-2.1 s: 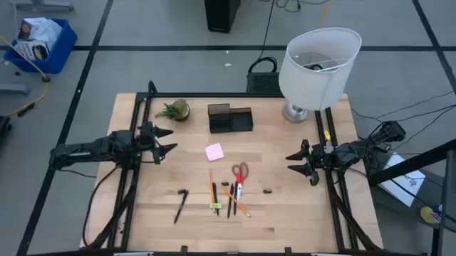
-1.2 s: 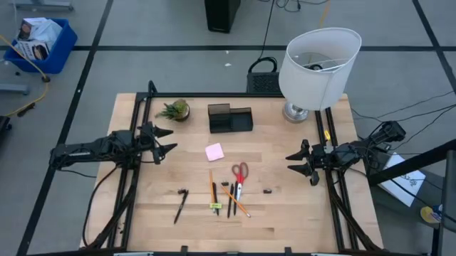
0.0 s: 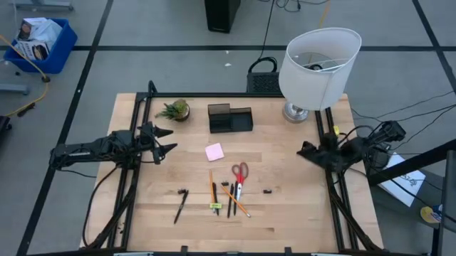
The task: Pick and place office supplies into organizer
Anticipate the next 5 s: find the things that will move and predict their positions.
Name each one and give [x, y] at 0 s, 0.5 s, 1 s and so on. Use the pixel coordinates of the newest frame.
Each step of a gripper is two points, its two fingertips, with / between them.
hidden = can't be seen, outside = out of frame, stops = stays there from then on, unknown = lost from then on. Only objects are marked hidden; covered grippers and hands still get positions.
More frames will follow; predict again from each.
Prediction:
black binder clip: [267, 191] [267, 191] [267, 191] [267, 191] hidden hidden hidden hidden hidden hidden [252, 186]
robot's left gripper: [175, 132]/[178, 145] [173, 127]/[178, 140] [158, 111]/[149, 116] [153, 112]/[140, 116] [166, 118]/[157, 120] [168, 119]/[160, 121] stops
robot's right gripper: [303, 155]/[297, 152] [319, 126]/[311, 127] [299, 138]/[293, 136] [273, 166]/[271, 160] [271, 200]/[271, 192] [269, 199]/[268, 190] [269, 193]/[269, 185] [267, 195]/[267, 187] [267, 194]/[268, 188] [267, 191]/[267, 190] [251, 185]/[251, 185]

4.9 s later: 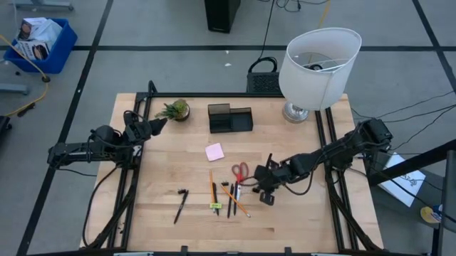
black binder clip: [256, 190] [234, 171] [222, 150] [218, 133] [217, 125] stops
robot's left gripper: [168, 119]/[161, 121] [168, 119]/[161, 120] [168, 119]/[161, 120] [167, 117]/[159, 118] [167, 117]/[159, 118] [167, 117]/[159, 118] [167, 117]/[159, 118] [167, 117]/[159, 118] [170, 124]/[160, 124] [179, 139]/[175, 142] [183, 178]/[186, 185]
robot's right gripper: [256, 187]/[256, 187] [235, 168]/[235, 168] [229, 138]/[229, 138] [219, 128]/[220, 128] [224, 121]/[224, 121] [222, 119]/[222, 119] [222, 116]/[223, 116] [220, 118]/[224, 116] [213, 150]/[215, 148] [227, 165]/[227, 161] [252, 161]/[252, 156]

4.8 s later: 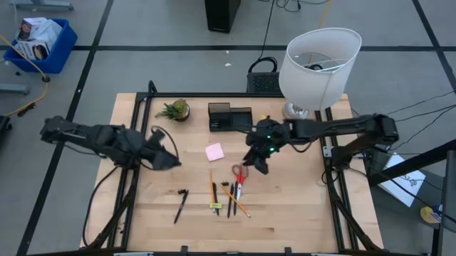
black binder clip: [182, 191] [182, 191] [182, 192] [183, 192] [184, 192] [184, 192] [187, 195] [197, 186] [214, 149] [220, 127] [219, 123]
robot's left gripper: [180, 163]/[182, 169] [175, 188]/[181, 198] [175, 187]/[181, 201] [178, 185]/[183, 197] [180, 188]/[182, 194] [180, 191]/[181, 193] [180, 193]/[180, 193] [196, 182]/[196, 182] [214, 146]/[214, 146] [219, 128]/[220, 128] [218, 121]/[218, 121]
robot's right gripper: [244, 163]/[244, 159] [264, 166]/[264, 162] [267, 166]/[267, 162] [266, 163]/[267, 160] [266, 163]/[267, 160] [266, 162]/[267, 159] [266, 161]/[267, 158] [266, 158]/[266, 155] [264, 157]/[265, 155] [262, 154]/[262, 152] [261, 154]/[262, 151]

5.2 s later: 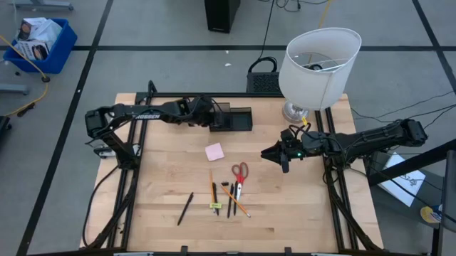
black binder clip: [225, 183] [225, 183] [225, 183] [225, 183] [225, 183] [225, 183] [225, 183] [225, 183] [225, 183] [224, 181] [222, 172]
robot's left gripper: [218, 121]/[218, 121] [219, 124]/[223, 124] [222, 135]/[225, 137] [209, 138]/[212, 141] [201, 140]/[204, 143] stops
robot's right gripper: [261, 154]/[262, 151] [261, 154]/[262, 151] [256, 163]/[256, 160] [242, 176]/[242, 169] [230, 181]/[230, 173] [224, 184]/[223, 177] [222, 185]/[222, 177] [222, 184]/[222, 177] [223, 184]/[223, 178] [223, 181]/[223, 180] [218, 170]/[218, 169]

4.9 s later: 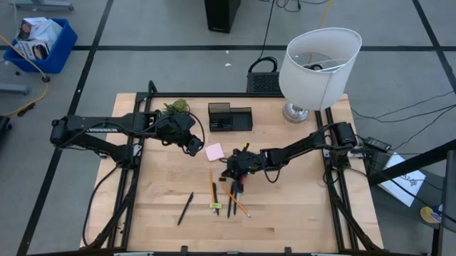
black binder clip: [222, 178] [220, 144] [220, 128] [221, 124] [217, 126] stops
robot's left gripper: [201, 141]/[204, 144] [200, 139]/[202, 142] [200, 141]/[202, 143] [200, 140]/[202, 143] [200, 139]/[202, 142] [199, 136]/[202, 139] [199, 136]/[203, 138] [199, 137]/[202, 140] [196, 140]/[199, 144] [193, 140]/[195, 144] [192, 140]/[194, 144]
robot's right gripper: [221, 174]/[221, 173] [220, 136]/[220, 135] [226, 119]/[226, 119] [224, 116]/[226, 116] [218, 129]/[220, 127] [216, 157]/[216, 157] [245, 183]/[242, 182] [248, 188]/[249, 187] [240, 225]/[242, 224] [241, 216]/[243, 213] [243, 213]/[246, 210]

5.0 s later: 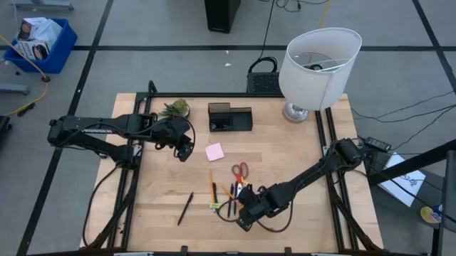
orange pencil: [236, 201] [236, 201] [230, 207] [227, 202] [217, 188] [211, 182] [210, 179] [209, 176] [208, 176] stops
robot's left gripper: [192, 140]/[194, 144] [192, 140]/[194, 144] [192, 140]/[194, 145] [192, 140]/[194, 145] [192, 142]/[193, 147] [195, 136]/[194, 143] [193, 151]/[192, 158] [190, 165]/[187, 172] [197, 167]/[195, 174] [199, 164]/[197, 170] [197, 171]/[196, 171]
robot's right gripper: [243, 213]/[246, 210] [240, 212]/[242, 209] [240, 213]/[242, 210] [239, 211]/[240, 210] [225, 198]/[225, 198] [220, 189]/[220, 189] [220, 188]/[220, 188] [218, 180]/[219, 180] stops

